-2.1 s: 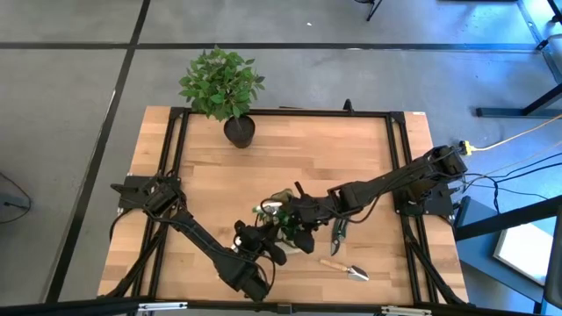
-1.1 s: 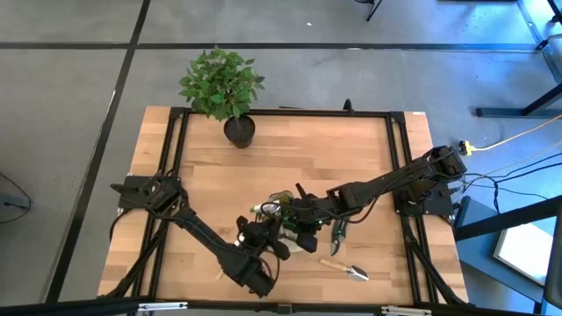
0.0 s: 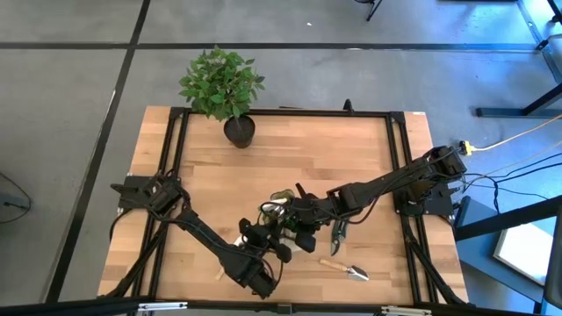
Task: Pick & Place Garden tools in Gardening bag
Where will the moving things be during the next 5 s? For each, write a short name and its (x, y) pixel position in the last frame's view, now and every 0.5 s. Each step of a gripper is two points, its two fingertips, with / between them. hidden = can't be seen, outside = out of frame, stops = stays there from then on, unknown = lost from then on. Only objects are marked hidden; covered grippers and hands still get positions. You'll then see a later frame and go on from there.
robot's left gripper: (280, 220)/(283, 222) (284, 229)/(286, 231) (281, 230)/(284, 233) (277, 229)/(286, 235) (275, 223)/(284, 229) (275, 216)/(286, 222) (275, 217)/(286, 223) (270, 221)/(281, 228) (283, 221)/(291, 227) (281, 222)/(287, 227) (281, 216)/(288, 223)

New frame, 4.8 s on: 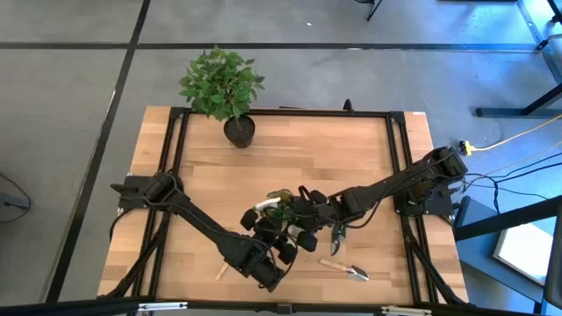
robot's left gripper: (281, 218)/(289, 224) (282, 214)/(289, 220) (285, 221)/(289, 224) (284, 225)/(286, 227) (283, 226)/(285, 228) (281, 231)/(284, 233) (278, 236)/(283, 241) (277, 230)/(282, 235) (270, 227)/(276, 232) (263, 237)/(269, 241) (274, 252)/(283, 258)
robot's right gripper: (296, 225)/(296, 225) (296, 224)/(296, 224) (296, 223)/(296, 223) (296, 222)/(296, 222) (296, 219)/(296, 219) (296, 219)/(296, 219) (297, 217)/(297, 217) (297, 222)/(297, 222) (291, 234)/(293, 222) (285, 238)/(285, 226) (288, 238)/(288, 228)

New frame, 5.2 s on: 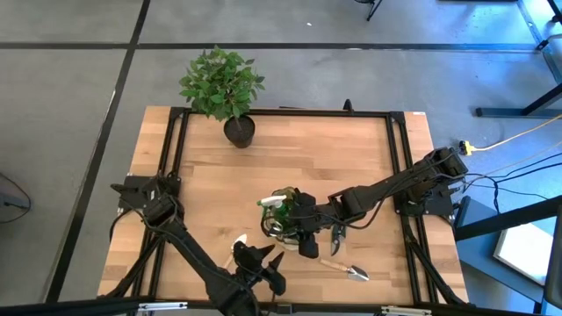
robot's left gripper: (275, 245)/(283, 251) (271, 239)/(278, 243) (271, 228)/(279, 233) (269, 236)/(277, 241) (273, 235)/(281, 241) (276, 236)/(285, 242) (279, 227)/(287, 232) (281, 235)/(281, 235) stops
robot's right gripper: (289, 238)/(289, 227) (289, 238)/(289, 227) (288, 238)/(288, 228) (288, 237)/(288, 230) (290, 244)/(289, 236) stops

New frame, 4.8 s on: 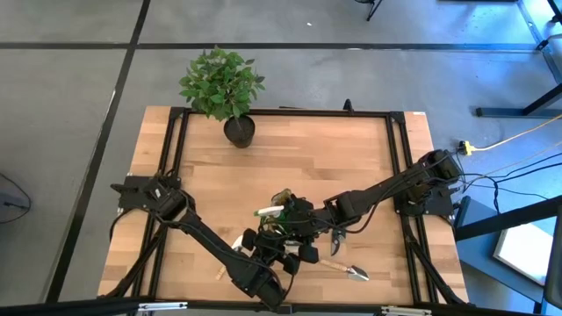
robot's left gripper: (284, 236)/(285, 236) (281, 236)/(286, 239) (272, 236)/(284, 244) (251, 240)/(265, 248) (236, 248)/(249, 255) (227, 252)/(237, 263) (233, 255)/(240, 265) (217, 238)/(223, 248) (218, 221)/(221, 228) (215, 215)/(218, 220) (210, 225)/(211, 233)
robot's right gripper: (288, 238)/(288, 238) (288, 238)/(288, 238) (288, 236)/(288, 236) (289, 239)/(289, 237) (291, 244)/(290, 227) (299, 239)/(299, 220) (295, 235)/(299, 217) (305, 228)/(314, 213) (292, 223)/(306, 216) (298, 237)/(312, 232) (287, 266)/(300, 271)

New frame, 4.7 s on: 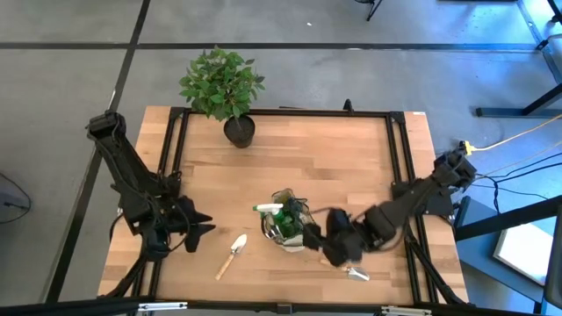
wide wooden-handled trowel: (345, 269) (345, 269) (345, 269) (345, 269) (345, 269) (345, 269) hidden hidden hidden hidden (348, 286)
robot's left gripper: (213, 220)/(216, 227) (208, 226)/(209, 235) (205, 226)/(206, 234) (204, 223)/(204, 232) (205, 223)/(205, 231) (212, 216)/(215, 221) (221, 209)/(224, 214) (224, 206)/(227, 210) (225, 207)/(227, 211) (225, 207)/(228, 211) (226, 224)/(227, 232)
robot's right gripper: (305, 245)/(321, 251) (279, 273)/(291, 282) (284, 264)/(296, 270) (264, 267)/(273, 269) (278, 272)/(286, 259) (336, 270)/(337, 252) (343, 277)/(344, 261) (341, 275)/(343, 259) (342, 275)/(343, 262) (344, 275)/(345, 272) (348, 293)/(349, 290)

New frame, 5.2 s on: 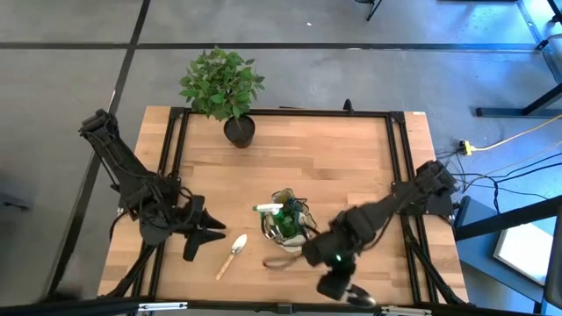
wide wooden-handled trowel: (349, 290) (298, 252) (285, 195) (276, 144) (280, 150) (278, 182) (272, 196) (266, 194) (264, 192) (264, 188) (268, 177)
robot's left gripper: (226, 229)/(226, 237) (237, 232)/(237, 240) (240, 238)/(239, 245) (242, 229)/(239, 229) (259, 207)/(260, 203) (255, 175)/(254, 170) (256, 192)/(256, 188) (266, 201)/(265, 197) (267, 201)/(265, 196) (267, 197)/(266, 195) (269, 193)/(267, 191)
robot's right gripper: (338, 291)/(339, 288) (288, 248)/(289, 246) (266, 191)/(267, 187) (268, 142)/(270, 137) (281, 148)/(280, 145) (281, 183)/(279, 180) (271, 193)/(268, 190) (267, 187)/(265, 185) (267, 184)/(265, 182) stops

